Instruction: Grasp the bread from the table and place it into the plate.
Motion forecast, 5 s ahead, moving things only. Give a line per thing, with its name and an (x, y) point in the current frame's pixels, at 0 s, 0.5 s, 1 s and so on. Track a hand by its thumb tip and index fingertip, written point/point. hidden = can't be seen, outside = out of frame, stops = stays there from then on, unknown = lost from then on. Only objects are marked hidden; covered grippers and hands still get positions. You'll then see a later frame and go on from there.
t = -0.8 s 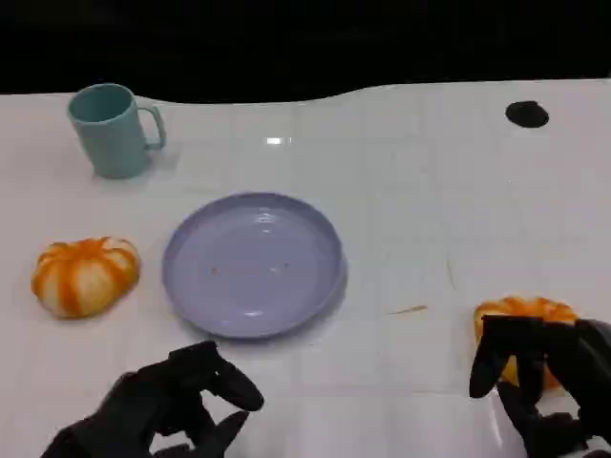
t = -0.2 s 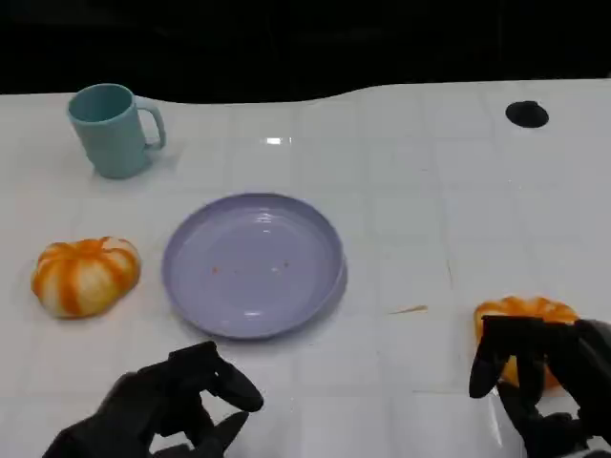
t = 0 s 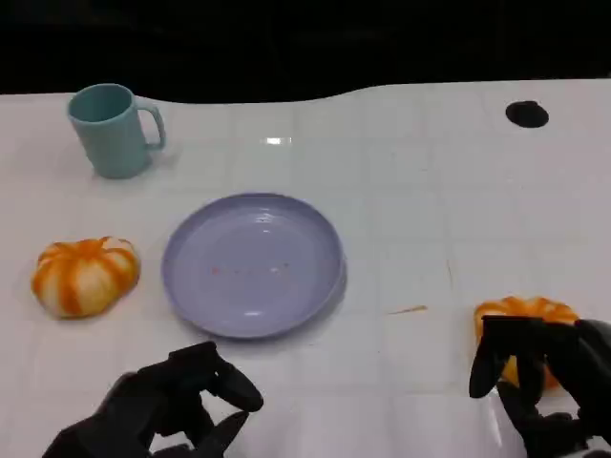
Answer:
orange-striped bread bun: (527, 343) (527, 343) (527, 343) (527, 343) (527, 343) (524, 341) (521, 328) (518, 309) (493, 290) (435, 271) (377, 253)
left black robot hand: (246, 413)/(260, 405) (246, 412)/(260, 405) (247, 413)/(261, 405) (248, 414)/(261, 406) (251, 414)/(265, 407) (255, 414)/(269, 407) (258, 413)/(273, 406) (262, 412)/(276, 405) stops
right black robot hand: (500, 385)/(475, 394) (499, 383)/(474, 392) (521, 390)/(479, 353) (543, 398)/(485, 314) (549, 405)/(492, 306) (545, 390)/(494, 307) (538, 368)/(493, 301) (531, 346)/(492, 289) (503, 326)/(470, 276) (442, 312)/(415, 258) (381, 298)/(360, 241)

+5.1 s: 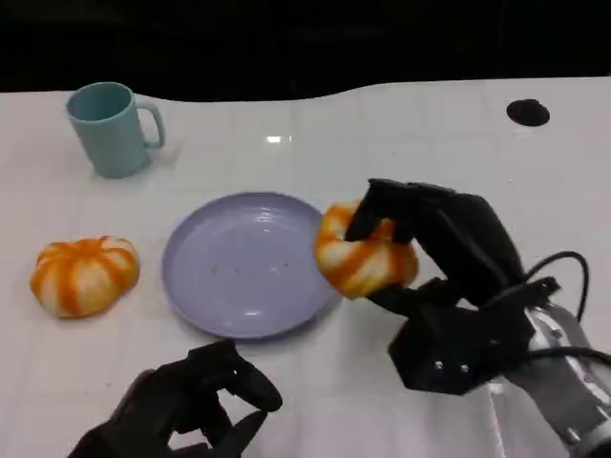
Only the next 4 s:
orange-striped bread bun: (366, 249) (320, 259) (275, 268) (230, 278) stops
right black robot hand: (368, 295)/(349, 238) (333, 289)/(310, 223) (297, 283)/(270, 208) (261, 277)/(230, 194) (312, 299)/(279, 224) (364, 320)/(329, 255) (433, 338)/(401, 323) (489, 378)/(462, 394) (499, 387)/(475, 404)

